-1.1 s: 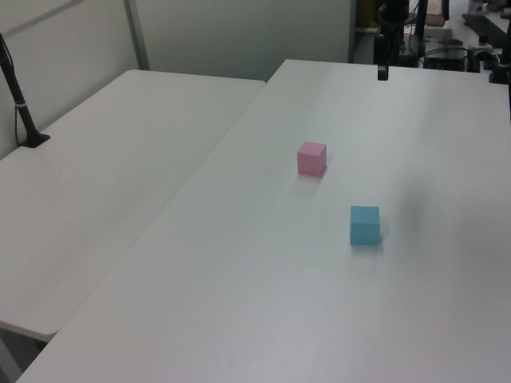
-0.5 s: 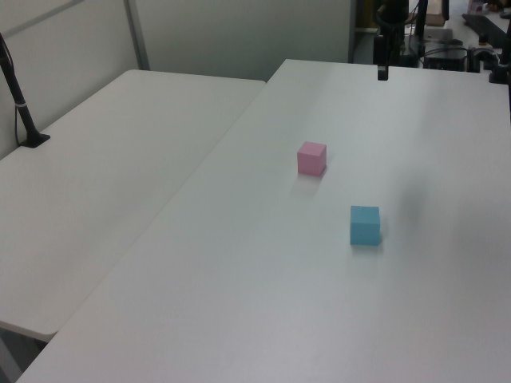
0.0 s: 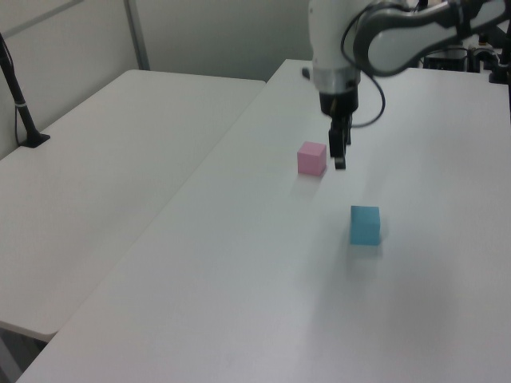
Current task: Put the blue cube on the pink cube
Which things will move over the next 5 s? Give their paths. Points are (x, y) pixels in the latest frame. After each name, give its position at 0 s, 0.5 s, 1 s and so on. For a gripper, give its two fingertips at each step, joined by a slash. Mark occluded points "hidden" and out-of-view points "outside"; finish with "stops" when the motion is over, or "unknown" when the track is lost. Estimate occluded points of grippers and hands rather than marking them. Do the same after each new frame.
blue cube: (365, 225) (365, 225) (366, 224) (369, 226) (371, 226) (373, 226) (373, 222) (361, 187) (335, 137) (322, 132) (320, 134)
gripper: (347, 144)/(342, 166) (364, 208)/(368, 237) (364, 206)/(366, 234) (357, 193)/(360, 220) (365, 199)/(370, 226) (368, 206)/(371, 232) (371, 221)/(373, 247) (358, 182)/(358, 197) (333, 137)/(329, 149) (323, 128)/(318, 140) (320, 134)/(315, 146)

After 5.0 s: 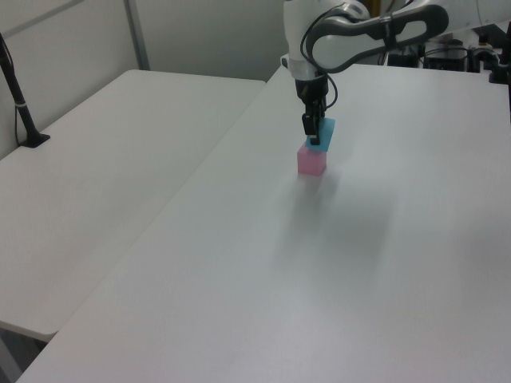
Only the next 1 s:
blue cube: (320, 134) (315, 137) (311, 139)
gripper: (321, 133)/(316, 145) (315, 136)/(310, 148) (319, 120)/(307, 138)

